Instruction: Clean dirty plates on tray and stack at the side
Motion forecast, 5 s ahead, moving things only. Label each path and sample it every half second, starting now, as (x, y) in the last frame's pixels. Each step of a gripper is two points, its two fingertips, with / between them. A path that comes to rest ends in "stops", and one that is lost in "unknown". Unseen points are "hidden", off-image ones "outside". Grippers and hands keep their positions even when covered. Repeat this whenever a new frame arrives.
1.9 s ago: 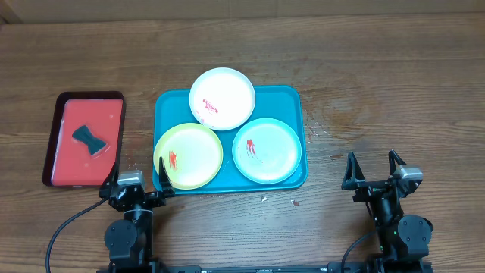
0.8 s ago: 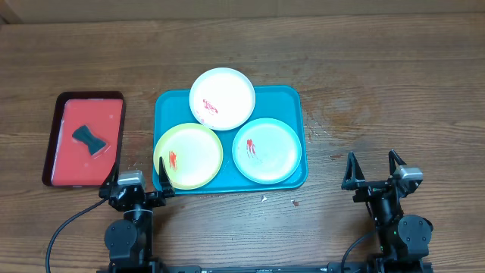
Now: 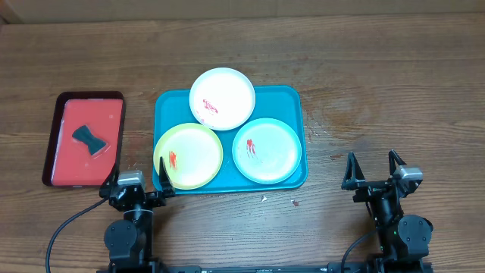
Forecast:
robot's left gripper: (119, 163)/(160, 158) (129, 146)/(169, 156) (112, 123)/(158, 121) (74, 102)/(113, 81) (51, 132)/(79, 105) (83, 146)/(104, 123) (87, 146)/(99, 134) (100, 157)/(109, 148) (81, 150)/(106, 126) (93, 145)/(94, 144) (65, 117)/(65, 117)

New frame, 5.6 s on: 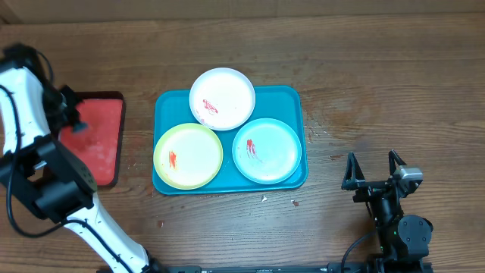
dark green sponge: (74, 121) (79, 125) (103, 134) (140, 144) (177, 154) (195, 158) stops
robot's left gripper: (79, 126)/(80, 126) (88, 129)/(88, 129) (77, 104)/(77, 104) (186, 127)/(186, 127) (198, 157)/(198, 157) (164, 137)/(197, 128) (121, 108)/(160, 93) stops
robot's right gripper: (351, 153)/(389, 151) (350, 153)/(389, 151) (351, 153)/(389, 151) (351, 153)/(389, 151) (351, 153)/(389, 151) (351, 153)/(389, 151) (367, 147)/(410, 141) (382, 124)/(434, 117) (336, 71)/(368, 74) (248, 103)/(263, 102) (208, 147)/(220, 143)

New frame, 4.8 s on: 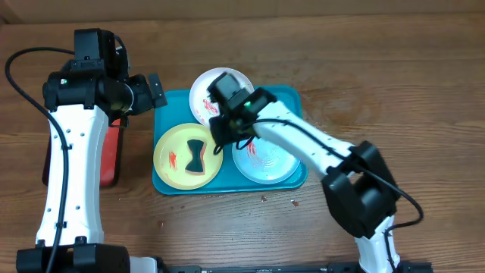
dark green sponge: (196, 156) (196, 156) (196, 156) (196, 156) (179, 165) (170, 146) (170, 154) (176, 160) (193, 154) (144, 127) (93, 123)
yellow plate: (188, 156) (188, 156) (188, 156) (188, 156) (188, 156) (188, 156) (188, 157) (188, 157) (191, 154) (187, 138) (179, 121)
robot's left gripper: (122, 109)/(161, 95) (123, 113)/(162, 98) (154, 128)/(164, 124) (189, 155)/(199, 150) (177, 163)/(177, 163) (170, 143)/(170, 143) (159, 169)/(159, 169) (187, 154)/(187, 154) (196, 158)/(196, 158) (150, 128)/(151, 128) (71, 124)/(71, 124)
robot's right gripper: (216, 138)/(228, 135) (212, 147)/(224, 143) (221, 151)/(222, 151) (220, 151)/(222, 151) (220, 151)/(222, 151) (220, 151)/(222, 151) (219, 152)/(222, 151) (220, 152)/(222, 151) (220, 151)/(222, 150) (216, 144)/(216, 144) (205, 96)/(205, 96)

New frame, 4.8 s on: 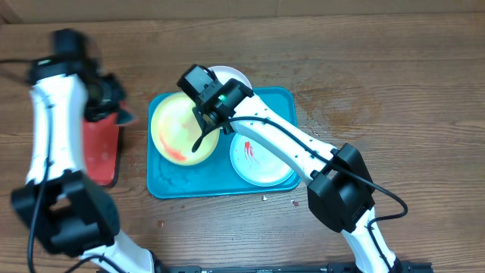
dark green sponge: (118, 113) (65, 134) (58, 137) (58, 137) (59, 137) (59, 136) (59, 136) (59, 136) (59, 136) (59, 136) (66, 131)
yellow plate: (185, 129) (172, 113) (180, 114) (202, 90) (245, 84) (296, 85) (339, 86) stops
white plate: (220, 97) (220, 97) (220, 97) (220, 97) (220, 97) (220, 97) (220, 97) (220, 97) (220, 97) (219, 98) (209, 110)
robot's left gripper: (117, 107)/(118, 107) (59, 130)/(59, 130) (55, 132)/(55, 132) (56, 133)/(56, 132) (57, 130)/(57, 130) stops
robot's right gripper: (216, 112)/(216, 112) (183, 93)/(183, 93) (185, 92)/(185, 92) (214, 76)/(214, 76) (356, 68)/(356, 68) (362, 89)/(372, 95) (291, 38)/(319, 39) (234, 81)/(256, 69) (239, 84)/(254, 76) (243, 85)/(250, 81) (239, 84)/(239, 84)

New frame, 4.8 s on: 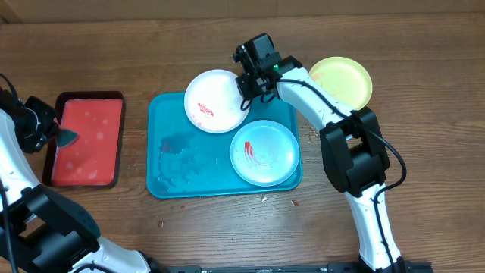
dark green sponge: (59, 136) (81, 121) (117, 123) (153, 126) (177, 128) (183, 130) (188, 132) (186, 136) (179, 136) (185, 134) (171, 126)
white plate: (217, 101) (192, 127) (193, 129) (194, 131) stops
robot's left gripper: (57, 130)/(57, 130) (80, 115)/(80, 115) (135, 101)/(136, 101) (152, 109)/(152, 109) (194, 122)/(194, 121) (184, 138)/(184, 138) (187, 126)/(187, 126) (192, 131)/(192, 131) (167, 136)/(167, 136) (205, 129)/(205, 129) (166, 130)/(166, 130)
robot's right gripper: (244, 86)/(244, 86) (223, 111)/(223, 111) (218, 126)/(231, 123) (223, 119)/(224, 118) stops

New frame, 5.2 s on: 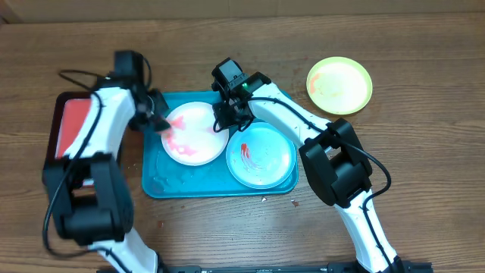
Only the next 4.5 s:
dark green sponge: (158, 121) (88, 119) (92, 122) stops
white plate: (195, 133) (202, 100) (206, 81) (199, 77) (269, 61) (327, 73) (339, 83) stops
robot's left gripper: (154, 114)/(154, 114) (80, 112)/(80, 112) (86, 115)/(86, 115) stops
robot's right gripper: (226, 121)/(226, 121) (224, 77)/(224, 77) (213, 64)/(213, 64) (207, 71)/(207, 71) (302, 57)/(302, 57) (375, 79)/(375, 79) (359, 80)/(370, 86) (272, 119)/(288, 108) (274, 138)/(287, 129) (272, 133)/(276, 130)

